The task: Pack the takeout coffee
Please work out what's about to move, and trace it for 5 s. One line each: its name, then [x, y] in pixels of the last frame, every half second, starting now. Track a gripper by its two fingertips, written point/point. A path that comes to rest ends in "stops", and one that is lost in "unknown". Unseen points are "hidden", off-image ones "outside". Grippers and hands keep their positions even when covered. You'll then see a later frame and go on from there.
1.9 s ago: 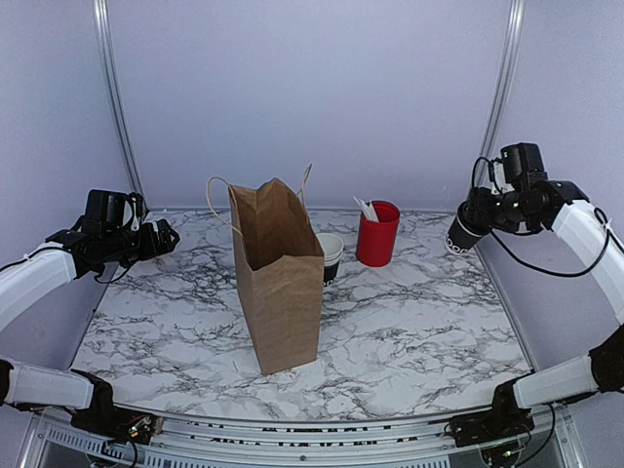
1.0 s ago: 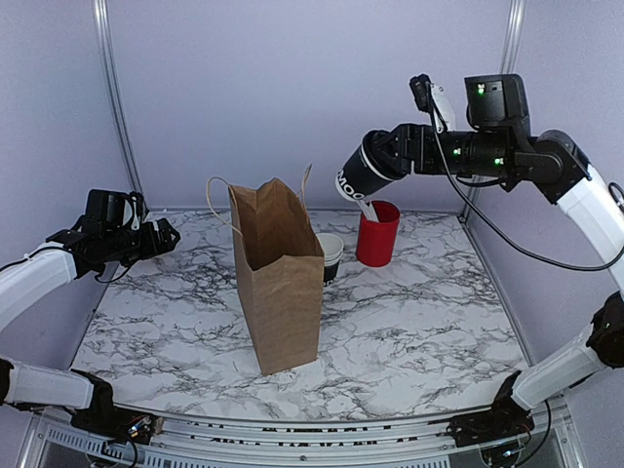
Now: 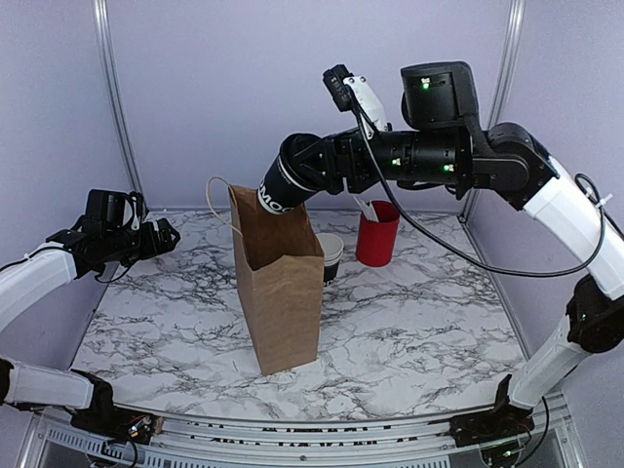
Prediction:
black lidded coffee cup: [290, 175] [268, 204] [268, 231] [267, 245] [273, 250] [281, 256] [295, 266] hidden hidden hidden hidden
brown paper bag: [278, 275] [278, 275] [278, 275] [279, 275] [283, 275] [287, 276] [298, 285] [305, 298] [303, 300] stops
robot's left gripper: [147, 248]/[178, 236] [147, 248]/[178, 236] [151, 249]/[182, 237] [163, 227]/[184, 208] [202, 195]/[207, 179] [233, 191]/[233, 191] [265, 211]/[265, 211] [265, 216]/[265, 216] [257, 230]/[257, 230] [241, 232]/[242, 232] [239, 237]/[239, 237]
robot's right gripper: [296, 161]/[326, 149] [261, 190]/[291, 175] [263, 209]/[292, 197] [260, 232]/[288, 221] [262, 235]/[289, 224] [266, 248]/[293, 237] [280, 249]/[307, 237] [291, 270]/[316, 256] [287, 291]/[311, 276] [285, 302]/[309, 288] [286, 296]/[311, 281]

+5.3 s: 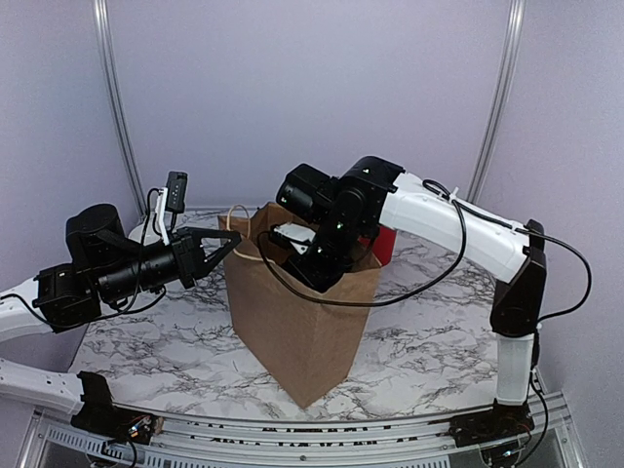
brown paper bag: [298, 300] [297, 300] [297, 299] [297, 297] [299, 298] [299, 298] [299, 298] [298, 297] [296, 295] [292, 290] [287, 286]
robot's left gripper: [239, 236]/[239, 236] [238, 236]/[239, 236] [237, 236]/[238, 236] [235, 234]/[236, 234] [235, 235]/[235, 235] [235, 235]/[235, 236] [235, 235]/[235, 236] [232, 233]/[232, 233] [229, 231]/[230, 231] [222, 225]/[222, 225] [213, 218]/[214, 218]
robot's right gripper: [289, 302]/[314, 287] [287, 312]/[312, 298] [286, 304]/[312, 290] [289, 289]/[315, 274] [291, 311]/[316, 296] [289, 311]/[314, 297] [288, 311]/[316, 295] [283, 306]/[318, 286] [281, 287]/[319, 267] [276, 269]/[315, 250] [257, 239]/[296, 223]

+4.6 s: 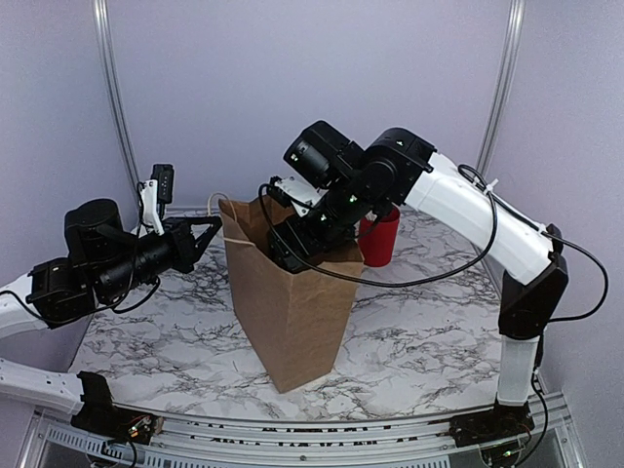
brown paper bag: [291, 289] [286, 286] [280, 283] stops
robot's left gripper: [219, 221]/[219, 221] [213, 217]/[213, 217] [203, 211]/[209, 210] [184, 208]/[215, 204] [161, 199]/[195, 188] [136, 208]/[171, 191] [151, 221]/[185, 210] [146, 223]/[181, 216] stops
robot's right gripper: [273, 265]/[312, 245] [252, 228]/[292, 214] [258, 169]/[299, 163] [284, 156]/[324, 153] [337, 160]/[375, 162] [364, 185]/[399, 187] [375, 190]/[397, 193] [367, 197]/[383, 199] [366, 198]/[381, 199] [371, 204]/[386, 205] [377, 202]/[391, 203]

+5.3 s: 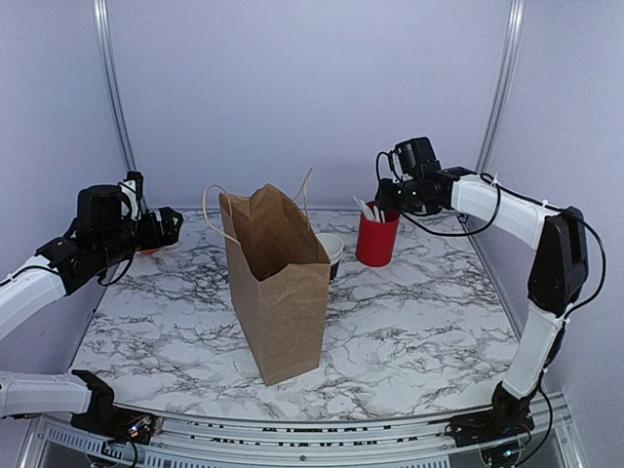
white wrapped straw: [379, 226] [381, 227] [381, 229] [383, 228] [387, 221] [393, 210] [395, 201] [391, 151] [359, 128] [320, 130] [286, 181]
robot's right gripper: [378, 199]/[393, 201] [381, 206]/[395, 207] [385, 208]/[397, 208] [392, 202]/[393, 202] [393, 191]/[393, 191] [397, 181]/[397, 181] [400, 168]/[400, 168] [404, 122]/[404, 122] [397, 85]/[397, 85] [342, 85]/[343, 85] [291, 152]/[292, 151]

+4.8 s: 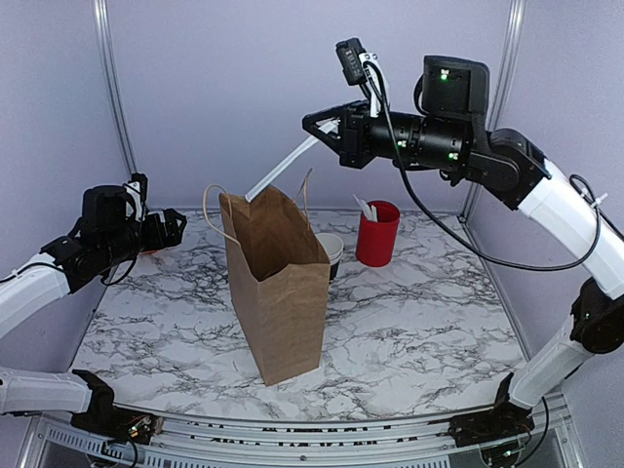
white wrapped straw: [292, 159] [276, 224] [282, 251] [290, 251] [288, 252] [284, 246] [271, 240] [261, 237] [260, 233] [269, 225] [277, 219]
robot's left gripper: [150, 226]/[184, 220] [150, 226]/[185, 220] [151, 227]/[185, 221] [151, 227]/[185, 221] [151, 227]/[185, 221] [151, 227]/[185, 221] [151, 227]/[185, 221] [151, 227]/[185, 221] [151, 227]/[185, 221] [157, 219]/[189, 214] [173, 182]/[192, 192]
robot's right gripper: [305, 122]/[305, 122] [273, 199]/[274, 199] [268, 217]/[274, 212] [266, 216]/[276, 207] [261, 220]/[281, 202] [258, 208]/[271, 199] [243, 211]/[266, 199] [252, 199]/[252, 199] [242, 203]/[265, 193] [244, 190]/[271, 179] [255, 178]/[279, 171]

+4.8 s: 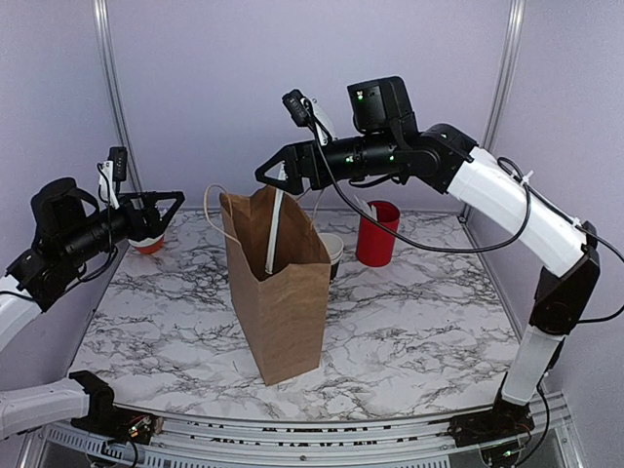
white wrapped straw: [276, 219] [279, 219] [296, 207] [293, 205] [290, 203] [291, 202] [294, 203] [294, 204] [290, 209] [284, 218] [272, 235]
robot's left gripper: [158, 196]/[183, 196] [197, 168]/[213, 190] [243, 190]/[265, 217] [262, 192]/[283, 213] [281, 187]/[300, 204] [289, 189]/[297, 196] [293, 192]/[295, 193] [293, 195]/[293, 196] [292, 199]/[292, 199] [283, 195]/[293, 202] [278, 192]/[292, 200]
robot's right gripper: [257, 176]/[283, 168] [254, 178]/[278, 172] [258, 158]/[281, 156] [256, 152]/[278, 151] [255, 151]/[278, 150] [254, 150]/[277, 149] [254, 149]/[277, 149] [253, 149]/[277, 148] [259, 142]/[285, 140] [278, 112]/[305, 112] [281, 119]/[311, 118]

